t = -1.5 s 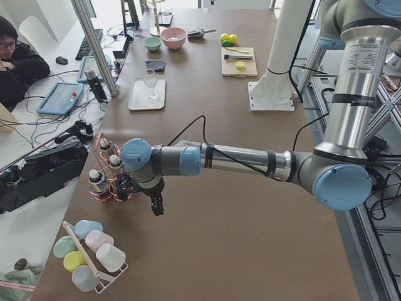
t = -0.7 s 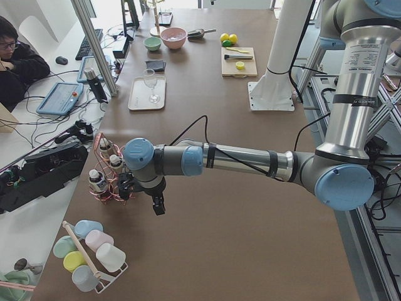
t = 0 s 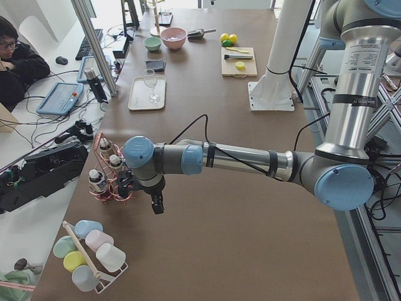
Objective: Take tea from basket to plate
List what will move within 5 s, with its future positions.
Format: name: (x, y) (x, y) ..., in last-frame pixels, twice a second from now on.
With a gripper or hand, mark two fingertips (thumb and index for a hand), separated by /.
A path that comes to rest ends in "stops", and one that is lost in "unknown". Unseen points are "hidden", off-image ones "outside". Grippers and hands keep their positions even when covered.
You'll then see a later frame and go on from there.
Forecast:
robot's left gripper: (162, 210)/(160, 188) (146, 192)/(147, 170) (125, 171)/(137, 152) (110, 159)/(132, 148) (92, 151)/(117, 143) (90, 145)/(114, 140) (86, 147)/(110, 144) (84, 145)/(107, 142) (87, 144)/(111, 142) (89, 147)/(112, 144) (95, 151)/(108, 149)

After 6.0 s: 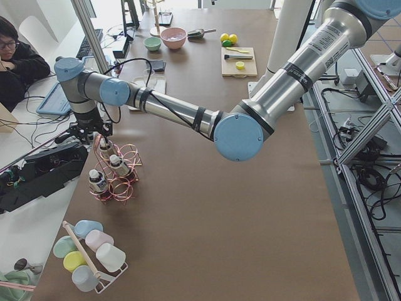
copper wire basket: (116, 172) (120, 164) (125, 154) (131, 143) (149, 127) (167, 111) (182, 100) (194, 94) (205, 88) (212, 84) (217, 79)
white-capped tea bottle: (109, 153) (111, 146) (114, 136) (118, 126) (137, 111) (156, 96) (171, 87) (182, 85) (193, 83) (200, 78) (208, 73)
white-capped tea bottle: (122, 169) (126, 160) (131, 149) (138, 138) (156, 121) (175, 105) (190, 94) (202, 89) (214, 84) (220, 80) (225, 76)
white-capped tea bottle: (99, 184) (103, 176) (109, 166) (116, 156) (136, 139) (157, 122) (174, 110) (189, 103) (204, 97) (209, 92) (212, 87)
robot's left gripper: (91, 144)/(107, 143) (94, 149)/(100, 148) (97, 135)/(103, 134) (108, 105)/(114, 104) (133, 81)/(138, 80) (154, 69)/(159, 68) (174, 64)/(179, 63) (190, 62)/(195, 60) (206, 59)/(210, 58) (206, 49)/(210, 48) (211, 45)/(214, 45)

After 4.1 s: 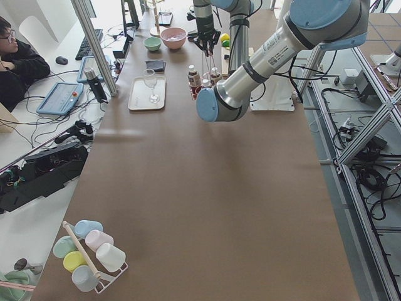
copper wire basket: (207, 87) (213, 83) (218, 78) (220, 78) (219, 81) stops
white-capped tea bottle: (195, 83) (202, 77) (209, 72) (211, 71) (209, 73) stops
white-capped tea bottle: (216, 83) (221, 79) (226, 75) (227, 76) (226, 80) stops
white-capped tea bottle: (207, 96) (210, 91) (213, 86) (215, 86) (216, 88) stops
person's hand: (9, 65)/(11, 69) (9, 64)/(9, 68) (8, 63)/(7, 67) (6, 64)/(6, 69) (4, 65)/(6, 73) (4, 66)/(6, 74) (3, 66)/(5, 75) stops
robot's left gripper: (207, 57)/(211, 55) (207, 48)/(211, 47) (212, 46)/(216, 45) (218, 50)/(222, 50) (220, 53)/(224, 52) stops
robot's right gripper: (213, 6)/(215, 2) (213, 6)/(215, 2) (213, 6)/(215, 1) (213, 4)/outside (213, 6)/outside (205, 7)/(207, 2) (197, 23)/(202, 17) (193, 43)/(201, 38) (197, 56)/(205, 51) (203, 62)/(209, 56) (205, 63)/(209, 59)

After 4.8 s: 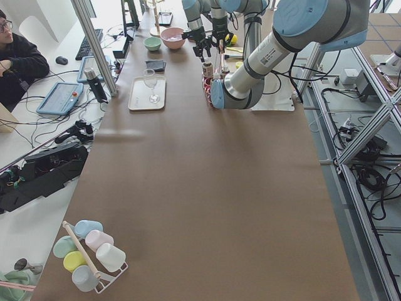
copper wire basket: (219, 82) (218, 82) (217, 82) (217, 82) (216, 81) (216, 81) (214, 80) (201, 86) (187, 93) (173, 104) (157, 126)
white-capped tea bottle: (208, 74) (206, 69) (204, 65) (200, 60) (179, 55) (158, 50) (154, 58) (152, 65) (150, 71) stops
white-capped tea bottle: (226, 82) (226, 82) (225, 82) (225, 83) (224, 81) (223, 80) (221, 78) (209, 83) (196, 88) (182, 98) (166, 122)
white-capped tea bottle: (217, 88) (217, 89) (218, 90) (218, 90) (214, 89) (210, 88) (208, 87) (194, 93) (178, 100) (162, 111) (143, 136)
robot's left gripper: (219, 54)/(223, 53) (219, 54)/(223, 53) (219, 55)/(223, 54) (220, 55)/(223, 55) (220, 55)/(223, 54) (216, 52)/(219, 52) (213, 51)/(217, 50) (206, 48)/(210, 48) (186, 50)/(190, 50) (167, 65)/(172, 65) (148, 89)/(153, 89)
robot's right gripper: (203, 62)/(210, 57) (206, 63)/(209, 60) (205, 60)/(208, 57) (196, 45)/(200, 43) (171, 31)/(176, 30) (155, 36)/(159, 34) (151, 46)/(154, 44) (148, 54)/(152, 52) (149, 63)/(152, 61) (148, 64)/(154, 59) (147, 59)/(155, 53)

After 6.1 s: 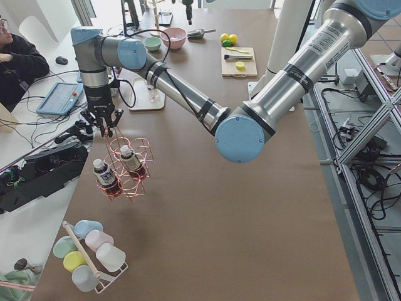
copper wire basket: (124, 165) (122, 171) stops
white-capped tea bottle: (133, 163) (130, 168) stops
robot's left gripper: (105, 137)/(111, 137) (102, 146)/(107, 146) (102, 147)/(107, 147) (103, 148)/(108, 148) (102, 149)/(107, 149) (103, 149)/(108, 149) (105, 149)/(110, 149) (105, 148)/(110, 148) (97, 145)/(116, 146) (93, 145)/(116, 146) (97, 145)/(122, 146)
robot's right gripper: (190, 25)/(190, 19) (204, 13)/(203, 7) outside outside outside outside outside stops

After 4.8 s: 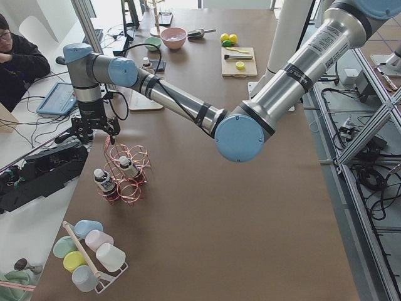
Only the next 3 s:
person's hand: (3, 56)/(1, 60) (3, 56)/(1, 60) (3, 55)/(1, 60) (2, 55)/(0, 59) (2, 54)/(0, 58) (6, 53)/(9, 57) (10, 52)/(17, 57)
robot's left gripper: (89, 143)/(113, 144) (114, 154)/(140, 155) (144, 196)/(166, 182) (160, 222)/(170, 200) (160, 226)/(164, 203) stops

